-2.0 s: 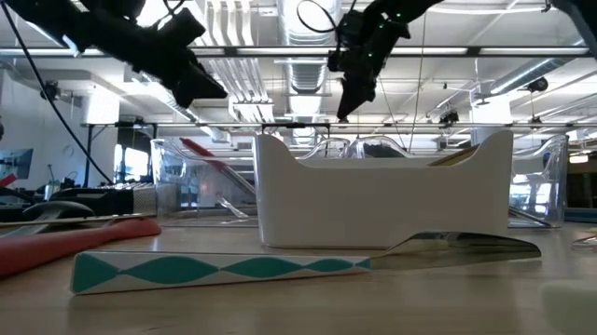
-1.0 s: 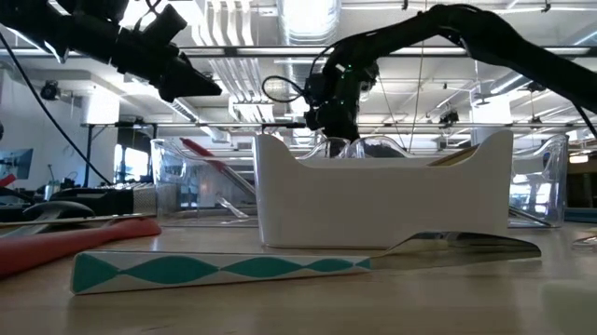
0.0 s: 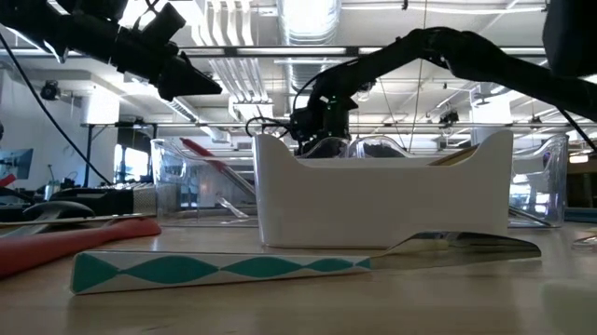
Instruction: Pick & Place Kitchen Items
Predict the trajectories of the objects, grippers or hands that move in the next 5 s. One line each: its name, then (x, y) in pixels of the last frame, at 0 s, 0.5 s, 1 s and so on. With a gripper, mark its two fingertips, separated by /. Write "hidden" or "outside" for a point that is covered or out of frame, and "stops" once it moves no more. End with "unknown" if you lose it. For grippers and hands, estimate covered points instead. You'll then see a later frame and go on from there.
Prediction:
robot's left gripper: (219, 87)/(221, 90) (219, 87)/(221, 90) (219, 87)/(221, 90) (219, 87)/(221, 90) (219, 87)/(221, 90) (219, 87)/(221, 90) (219, 89)/(221, 91) (219, 89)/(221, 92) (219, 91)/(220, 94) (221, 88)/(224, 89) (228, 76)/(229, 76)
robot's right gripper: (331, 200)/(338, 203) (331, 208)/(338, 210) (329, 202)/(334, 203) (330, 202)/(332, 203) (338, 190)/(338, 192) (323, 175)/(322, 175) (315, 187)/(315, 187) (354, 123)/(354, 124) (398, 54)/(398, 55) (432, 42)/(432, 42) (435, 32)/(434, 33)

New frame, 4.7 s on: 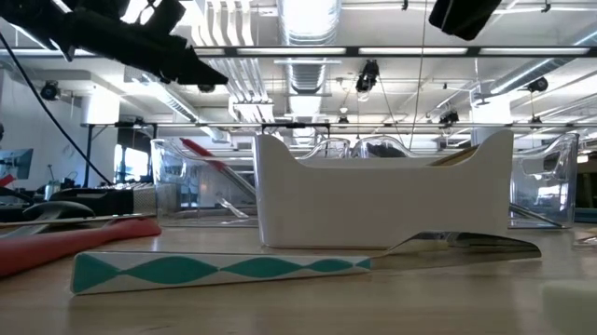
robot's left gripper: (225, 80)/(227, 81) (229, 75)/(230, 75) (231, 78)/(231, 77) (230, 83)/(230, 82) (230, 82)/(230, 81) (230, 82)/(230, 81) (231, 77)/(231, 75) (200, 78)/(193, 74) (210, 39)/(198, 28) (207, 73)/(192, 57) (193, 164)/(170, 149)
robot's right gripper: (448, 32)/(447, 33) (407, 17)/(406, 18) (374, 3)/(367, 18) (320, 86)/(297, 131) (237, 189)/(233, 206) (266, 205)/(255, 216) (302, 88)/(294, 107) outside (432, 13)/(432, 14) (437, 12)/(437, 13) outside/(422, 0)

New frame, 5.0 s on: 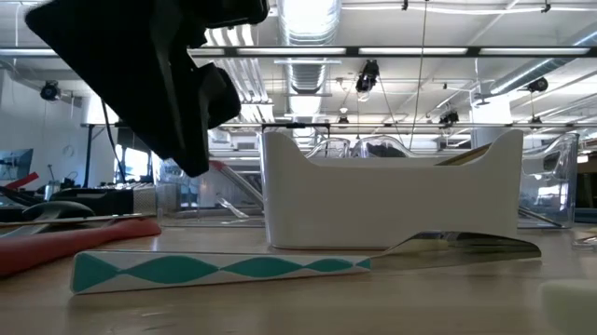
knife with teal patterned handle: (306, 263) (306, 263) (306, 263) (316, 261) (332, 258) (350, 247) (317, 79) (224, 9) hidden hidden hidden
robot's left gripper: (193, 164)/(170, 149) (199, 179)/(171, 145) (178, 324)/(154, 330) outside outside outside (201, 101)/(199, 99) (223, 2)/outside outside outside outside
robot's right gripper: outside/(422, 0) outside outside outside outside outside outside outside outside outside outside

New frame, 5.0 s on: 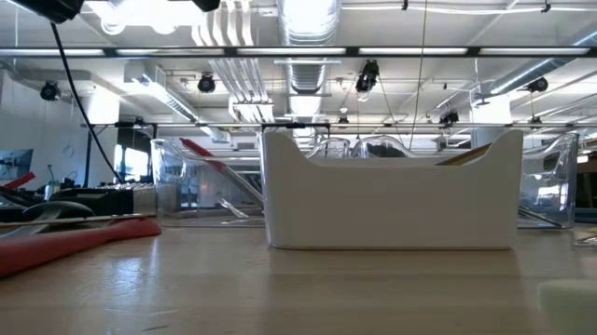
knife with teal patterned handle: hidden hidden hidden hidden hidden (359, 20) (376, 36) (418, 74) (432, 121) (424, 153) (419, 167)
robot's right gripper: outside outside outside outside outside (373, 12)/(374, 15) (418, 29)/(419, 32) (457, 69)/(458, 71) (461, 130)/(462, 131) (455, 148)/(459, 153) (417, 63)/(425, 80)

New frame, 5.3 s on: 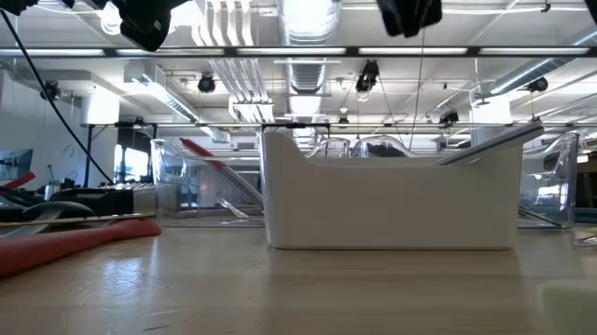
clear plastic bin: (465, 184) (465, 184) (465, 184) (465, 184) (465, 184) (465, 184) (470, 184) (485, 185) (494, 185) stops
robot's right gripper: (410, 22)/(413, 34) outside (567, 93)/(564, 95) (587, 169)/(593, 168) outside (595, 229)/outside (591, 238)/outside outside (551, 210)/(595, 206) (545, 185)/(595, 186) (595, 214)/outside

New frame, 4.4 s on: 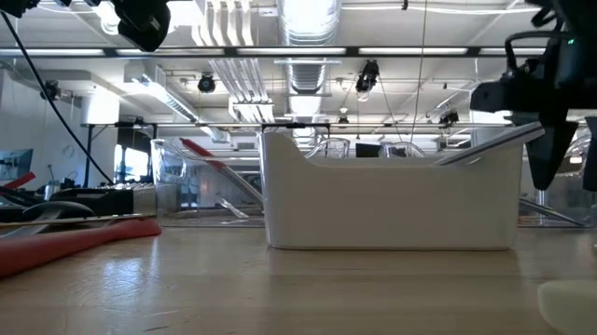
metal utensil with yellow end: (595, 246) (595, 246) (595, 246) hidden hidden hidden hidden hidden (550, 57) (523, 43) (477, 19)
robot's right gripper: (540, 189)/(588, 189) (582, 201)/outside outside outside outside outside outside outside (565, 108)/(569, 108) (434, 10)/(436, 12) outside

